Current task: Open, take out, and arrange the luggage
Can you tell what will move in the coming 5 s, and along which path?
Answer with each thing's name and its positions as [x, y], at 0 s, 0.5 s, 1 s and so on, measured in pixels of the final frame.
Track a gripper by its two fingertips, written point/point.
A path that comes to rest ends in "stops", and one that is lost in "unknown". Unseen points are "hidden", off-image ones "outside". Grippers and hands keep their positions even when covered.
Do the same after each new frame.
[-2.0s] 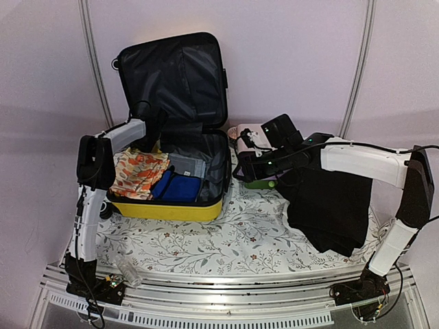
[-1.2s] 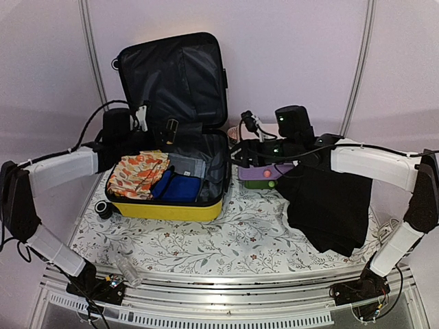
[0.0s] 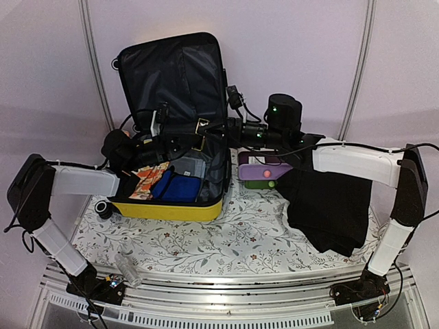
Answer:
small black box with gold trim: [200, 135] [228, 138] hidden hidden hidden hidden hidden hidden hidden hidden hidden
robot's left gripper: [201, 137]/[199, 137] [191, 130]/[192, 129] [183, 140]/[193, 140] [178, 137]/[189, 138] [178, 137]/[189, 138] [179, 138]/[189, 139] [179, 138]/[189, 139] [177, 138]/[190, 137] [144, 190]/[167, 179] [120, 260]/[147, 244] [118, 281]/[139, 263]
robot's right gripper: [200, 131]/[202, 131] [223, 133]/[227, 133] [256, 157]/[261, 152] [267, 154]/[271, 148] [271, 137]/[275, 132] [271, 141]/[276, 136] [272, 149]/[279, 141] [261, 150]/[270, 144] [229, 184]/[239, 179] [222, 183]/[232, 178] [226, 183]/[235, 178]

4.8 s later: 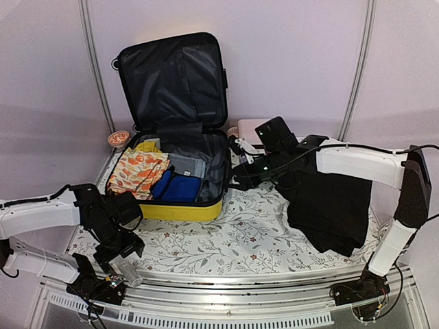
clear plastic bottle: [128, 270] [134, 259] [141, 248] [173, 167] [205, 132] [207, 129] [207, 128] [212, 130] [249, 135] [282, 137] [296, 147]
robot's left gripper: [117, 274]/[140, 257] [128, 277]/[141, 265] [137, 254]/[146, 244] [172, 166]/[181, 160] [207, 130]/[211, 129] [209, 127]/[212, 126] [210, 127]/[212, 127] [210, 129]/[213, 129] [189, 140]/[203, 134] [182, 147]/[197, 142] [186, 149]/[202, 146]
robot's right gripper: [226, 184]/[235, 179] [226, 180]/[236, 175] [226, 179]/[235, 174] [215, 176]/[221, 171] [212, 162]/[218, 156] [212, 154]/[215, 150] [213, 150]/[217, 146] [215, 148]/[218, 145] [256, 149]/[262, 151] [284, 145]/[293, 145] [299, 161]/[308, 155]

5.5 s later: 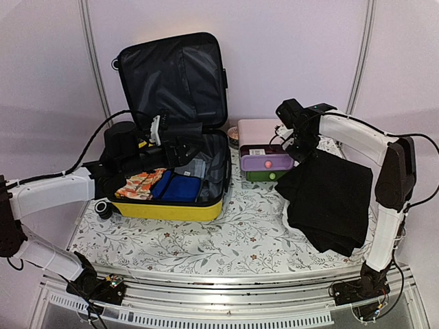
clear plastic bottle: [291, 147] [288, 146] [285, 147] [283, 148] [281, 149] [281, 149] [281, 149] stops
robot's left gripper: [189, 147]/[204, 144] [190, 147]/[204, 144] [188, 147]/[202, 144] [187, 148]/[201, 145] [185, 146]/[199, 143] [184, 146]/[198, 143] [185, 147]/[198, 144] [186, 148]/[199, 144] [191, 151]/[204, 147] [204, 157]/[217, 152] [205, 159]/[218, 153]
robot's right gripper: [299, 158]/[307, 149] [297, 149]/[299, 137] [294, 146]/[294, 134] [296, 151]/[295, 140] [293, 152]/[292, 141] [292, 151]/[290, 137] [291, 149]/[290, 132] [292, 121]/[295, 117] [307, 134]/[308, 134] [294, 142]/[294, 142] [284, 145]/[287, 144]

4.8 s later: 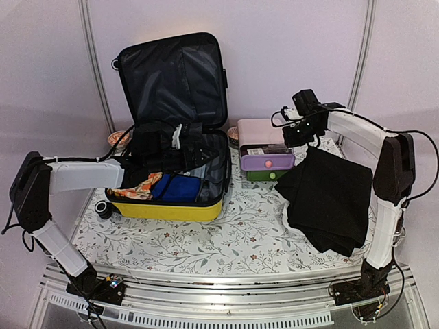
robot's left gripper: [205, 159]/[218, 153] [205, 157]/[218, 152] [208, 158]/[223, 153] [218, 160]/[236, 159] [217, 161]/[236, 161] [216, 161]/[235, 161] [202, 148]/[223, 149] [197, 151]/[218, 151] stops
robot's right gripper: [286, 143]/[287, 143] [282, 141]/[283, 141] [279, 140]/[291, 134] [283, 153]/[293, 143] [278, 151]/[289, 141] [284, 134]/[292, 131] [272, 167]/[283, 166] [261, 162]/[272, 163] [259, 154]/[270, 155] [259, 152]/[269, 152] [257, 139]/[268, 140]

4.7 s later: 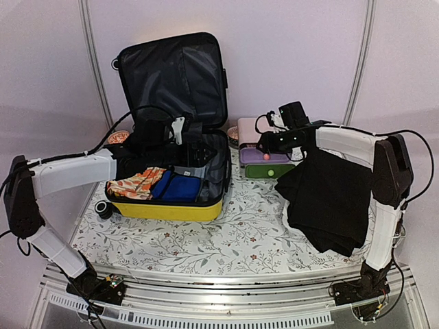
orange floral cloth: [138, 173] [138, 173] [138, 173] [138, 173] [138, 173] [139, 173] [139, 170] [136, 164] [138, 165] [138, 164] [136, 158]
robot's left gripper: [195, 152]/[216, 152] [191, 152]/[212, 153] [137, 162]/[161, 161] [109, 181]/[129, 171] [108, 187]/[117, 168] [115, 193]/[124, 173] [119, 177]/[120, 176] [114, 163]/[114, 162] [113, 166]/[115, 160] [113, 163]/[113, 163] [111, 152]/[111, 151]
robot's right gripper: [258, 146]/[269, 147] [257, 141]/[267, 141] [249, 141]/[260, 139] [246, 149]/[256, 146] [245, 154]/[256, 152] [246, 155]/[256, 152] [247, 154]/[258, 152] [245, 153]/[255, 151] stops

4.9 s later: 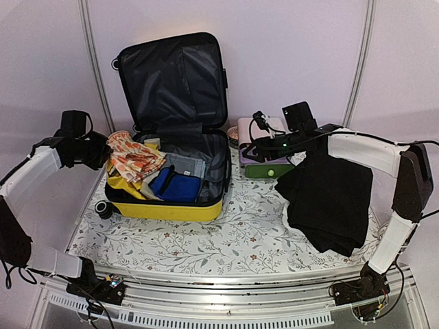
orange floral cloth: [135, 158] [139, 162] [139, 162] [138, 162] [137, 162] [141, 153] [144, 141] [164, 133] [196, 144] [206, 162] [207, 161]
robot's left gripper: [111, 152]/[111, 150] [111, 152]/[111, 150] [111, 150]/[112, 149] [103, 165]/[107, 151] [104, 163]/[107, 146] [108, 145]/[108, 145] [127, 124]/[127, 124] [166, 91]/[166, 90] [207, 117]/[207, 117] [218, 132]/[218, 132] [212, 127]/[212, 127]
robot's right gripper: [244, 155]/[253, 153] [243, 154]/[252, 152] [242, 154]/[252, 152] [241, 152]/[251, 150] [241, 152]/[251, 150] [241, 153]/[251, 151] [234, 155]/[243, 153] [243, 149]/[254, 150] [239, 153]/[241, 148] [243, 163]/[246, 155] [248, 168]/[247, 156]

